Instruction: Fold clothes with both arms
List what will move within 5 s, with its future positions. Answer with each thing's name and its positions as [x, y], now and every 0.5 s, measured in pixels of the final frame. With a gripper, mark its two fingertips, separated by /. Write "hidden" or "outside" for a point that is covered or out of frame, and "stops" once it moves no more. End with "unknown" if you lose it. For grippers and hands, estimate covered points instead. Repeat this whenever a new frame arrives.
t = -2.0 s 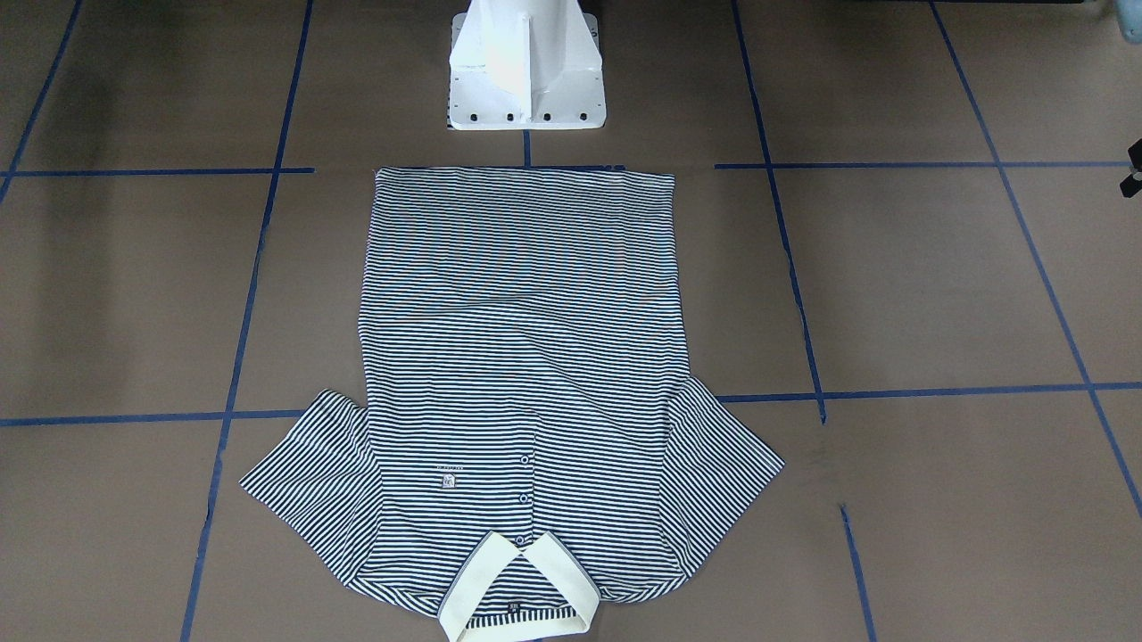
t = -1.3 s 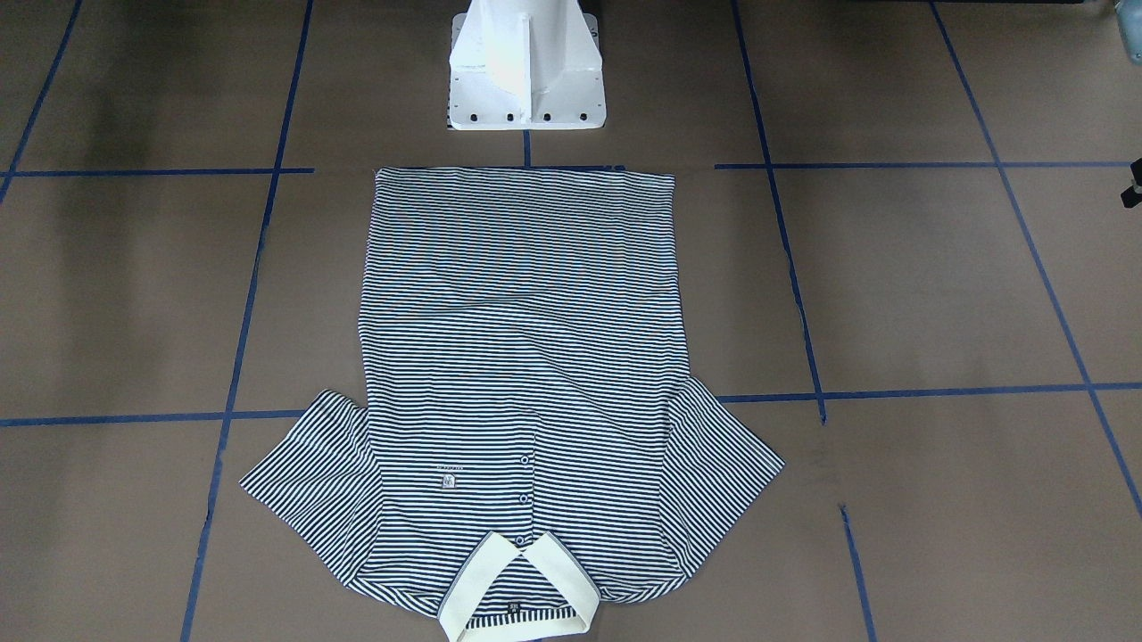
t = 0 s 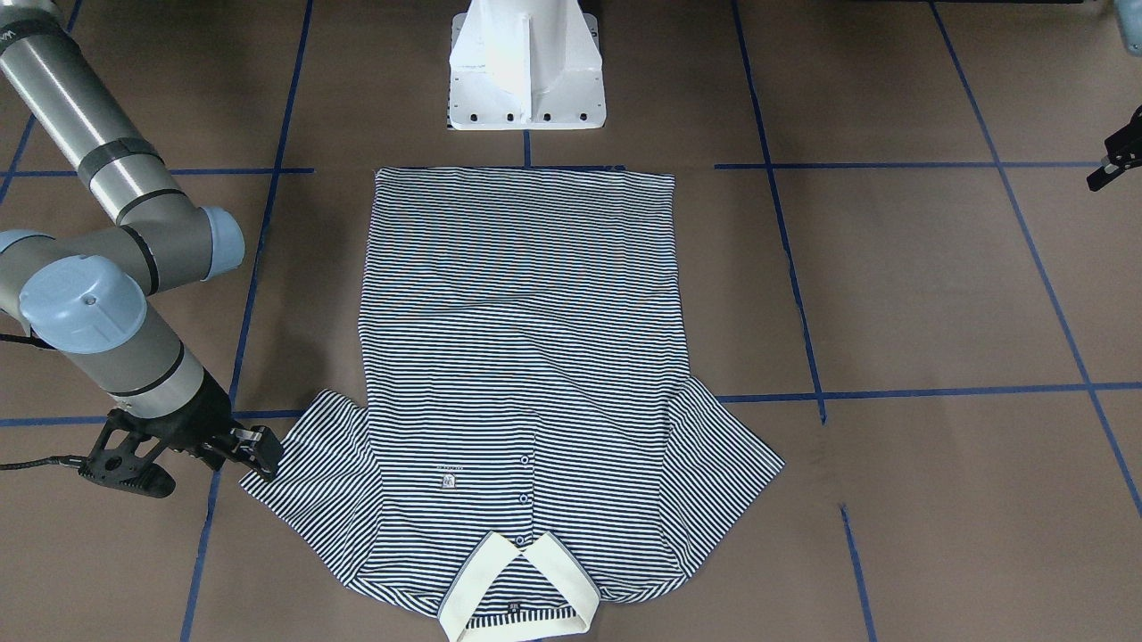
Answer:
robot's left gripper: outside/[1093, 189] outside/[1092, 187] outside/[1092, 187] outside/[1091, 186] outside/[1091, 186] outside/[1091, 187] [1127, 237]/[1062, 209] [940, 323]/[878, 300] [804, 389]/[741, 384] [800, 441]/[753, 443] [798, 462]/[762, 465]
robot's right gripper: [272, 476]/[220, 466] [281, 494]/[238, 484] [263, 493]/[251, 490] [301, 481]/[300, 481] [409, 495]/[408, 495] [420, 536]/[419, 535] [443, 545]/[411, 534] [441, 480]/[376, 466] [380, 389]/[317, 378] [351, 356]/[289, 347] [348, 358]/[286, 348]

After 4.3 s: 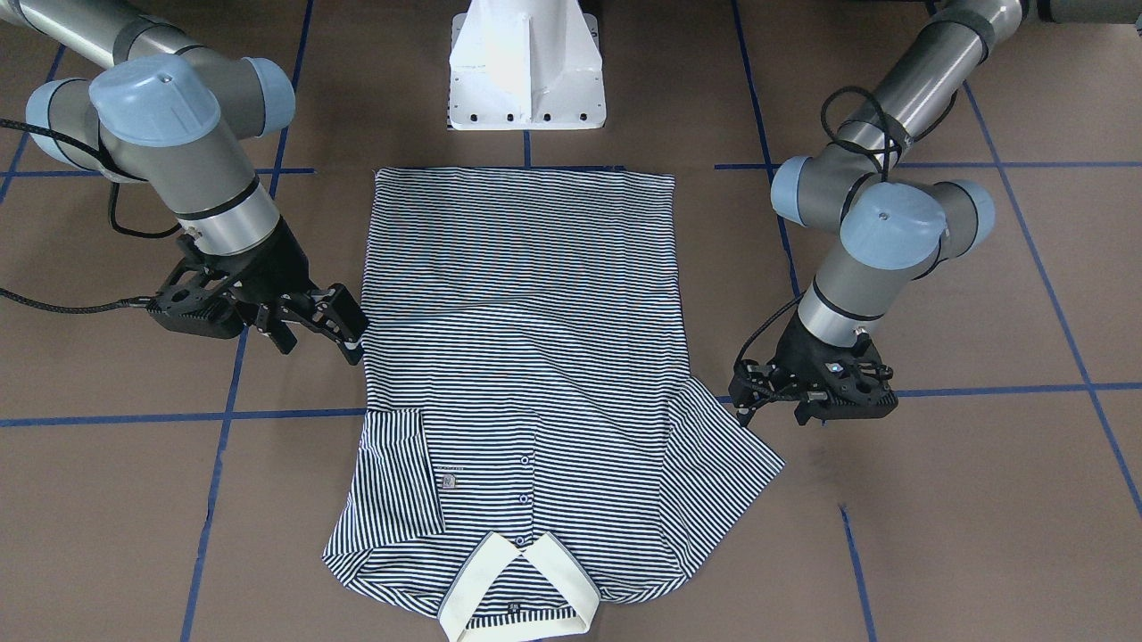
robot's left gripper: [799, 421]/[740, 421] [799, 457]/[763, 460] [796, 462]/[761, 465] [790, 462]/[759, 464] [768, 466]/[767, 466] [741, 466]/[740, 466] [666, 458]/[665, 459] [655, 474]/[654, 474] [654, 476]/[653, 476] [648, 463]/[616, 466] [648, 401]/[589, 400]
robot's right gripper: [357, 361]/[295, 351] [348, 357]/[286, 347] [347, 359]/[285, 349] [346, 359]/[284, 349] [347, 357]/[284, 348] [345, 355]/[283, 346] [343, 353]/[280, 344] [344, 352]/[282, 343] [348, 349]/[285, 341] [346, 344]/[283, 337] [341, 323]/[281, 314]

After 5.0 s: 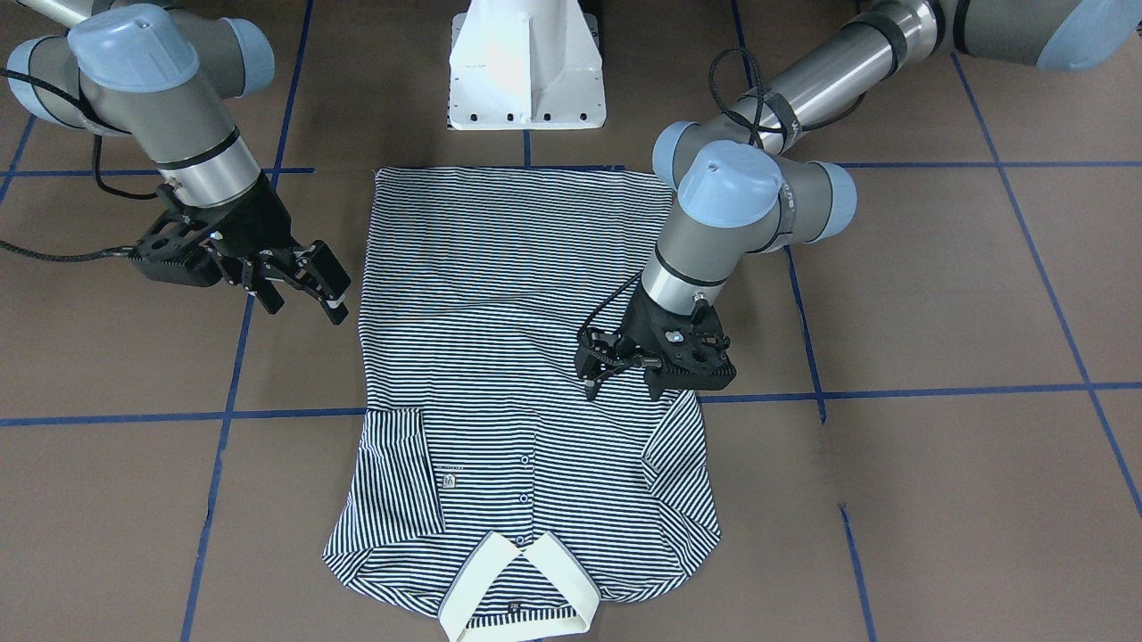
robot's left gripper: [649, 400]/[589, 398] [664, 355]/[607, 349] [678, 350]/[620, 344] [682, 350]/[624, 344] [683, 350]/[625, 345] [685, 350]/[627, 346] [687, 349]/[629, 345] [681, 303]/[626, 298] [677, 232]/[627, 227] [672, 205]/[624, 205] [672, 195]/[625, 199]
robot's right gripper: [342, 321]/[282, 312] [398, 232]/[350, 218] [409, 175]/[373, 160] [398, 174]/[371, 162] [392, 178]/[368, 167] [385, 173]/[380, 171] [387, 168]/[387, 168] [385, 165]/[385, 165] stops

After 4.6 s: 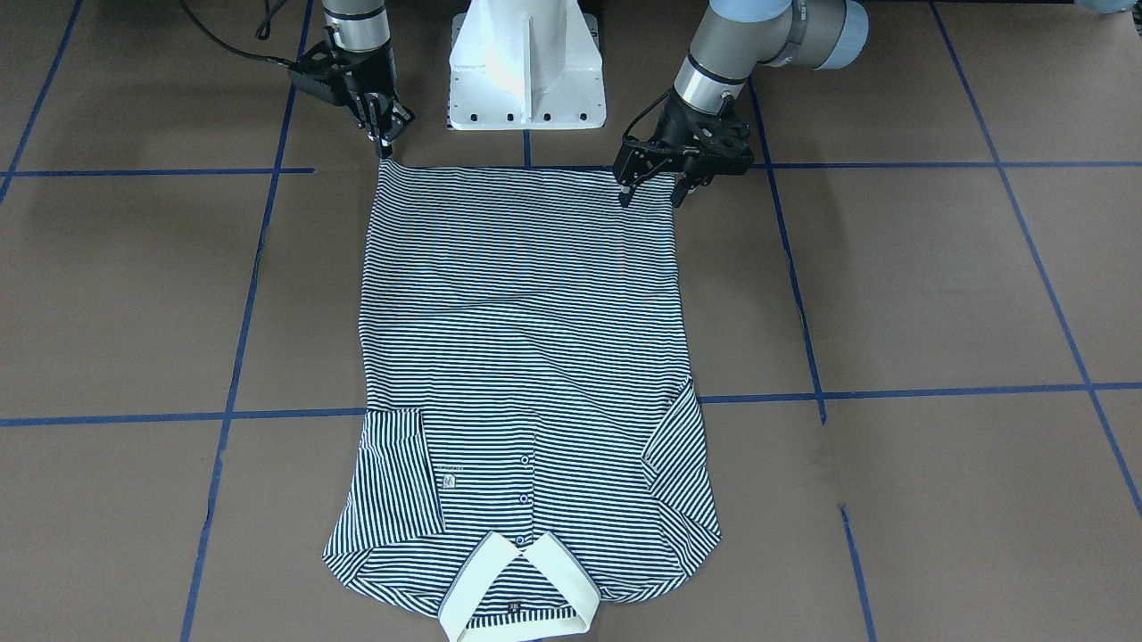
striped polo shirt: [523, 399] [523, 399] [523, 399] [523, 399] [523, 399] [523, 398] [520, 383] [516, 365] [514, 361] [514, 370] [515, 382]
robot's left gripper: [672, 204]/[624, 205] [673, 193]/[626, 198] [684, 182]/[639, 190] [680, 180]/[644, 186] [670, 185]/[661, 186] [663, 181]/[662, 181] [645, 156]/[644, 156] [634, 116]/[633, 116] [634, 120]/[633, 120] [634, 165]/[632, 165] [637, 211]/[635, 211]
robot's right gripper: [385, 157]/[385, 157] [384, 158]/[384, 158] [384, 157]/[384, 157] [385, 157]/[385, 157] [385, 157]/[385, 157] [385, 157]/[385, 157] [375, 140]/[375, 140] [364, 111]/[364, 111] [362, 116]/[362, 116] [384, 146]/[384, 146] [379, 180]/[379, 180]

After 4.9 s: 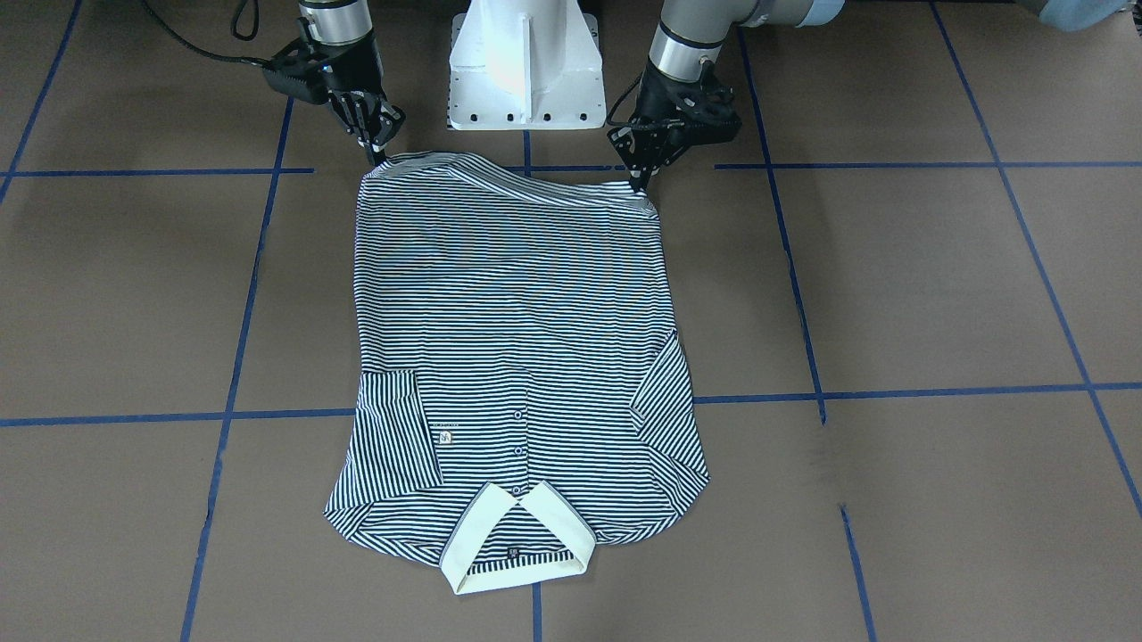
striped polo shirt: [514, 376] [516, 398] [519, 420] [521, 439] stops
robot's left gripper: [637, 191]/[635, 191] [649, 269]/[648, 270] [676, 354]/[674, 355] [703, 409]/[702, 409] [725, 440]/[723, 440] [723, 470]/[721, 471] [717, 470]/[715, 471] [718, 463]/[701, 467] [724, 448]/[687, 454] [726, 435]/[689, 440] [726, 429]/[689, 433]
robot's right gripper: [380, 165]/[380, 165] [381, 235]/[381, 235] [355, 322]/[355, 322] [333, 414]/[333, 414] [335, 475]/[335, 475] [330, 489]/[330, 489] [324, 500]/[324, 500] [323, 504]/[323, 504] [318, 515]/[318, 515] [317, 515]/[316, 514] [341, 507]/[328, 499]

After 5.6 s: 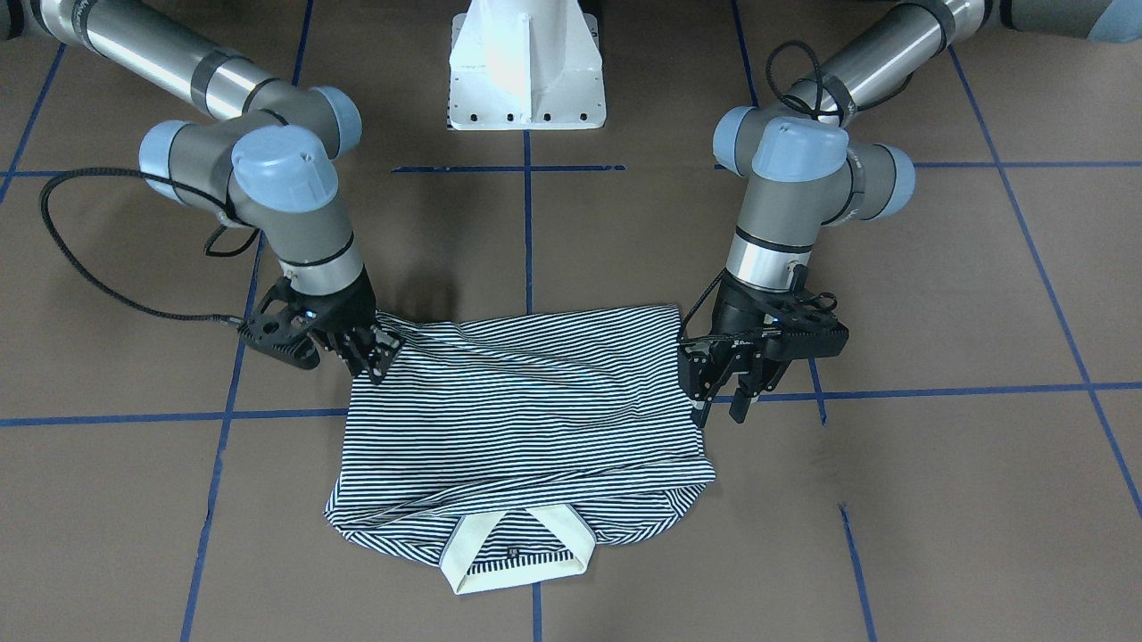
striped polo shirt: [523, 444] [523, 444] [523, 444] [523, 444] [523, 444] [494, 410] [465, 375] [440, 327] [422, 260] [416, 239] [416, 239]
robot's left gripper: [734, 422]/[698, 426] [738, 422]/[701, 426] [738, 421]/[702, 426] [739, 421]/[703, 426] [743, 420]/[707, 425] [743, 419]/[707, 424] [743, 418]/[707, 423] [736, 414]/[700, 419] [686, 365]/[651, 365] [636, 270]/[603, 268] [617, 226]/[583, 228]
robot's right gripper: [380, 374]/[363, 367] [384, 318]/[362, 310] [387, 312]/[366, 305] [383, 318]/[362, 311] [377, 321]/[367, 318] [363, 319]/[363, 319] [315, 258]/[315, 258] [352, 145]/[352, 145] [366, 70]/[364, 69] [366, 104]/[332, 90] [351, 151]/[308, 130]

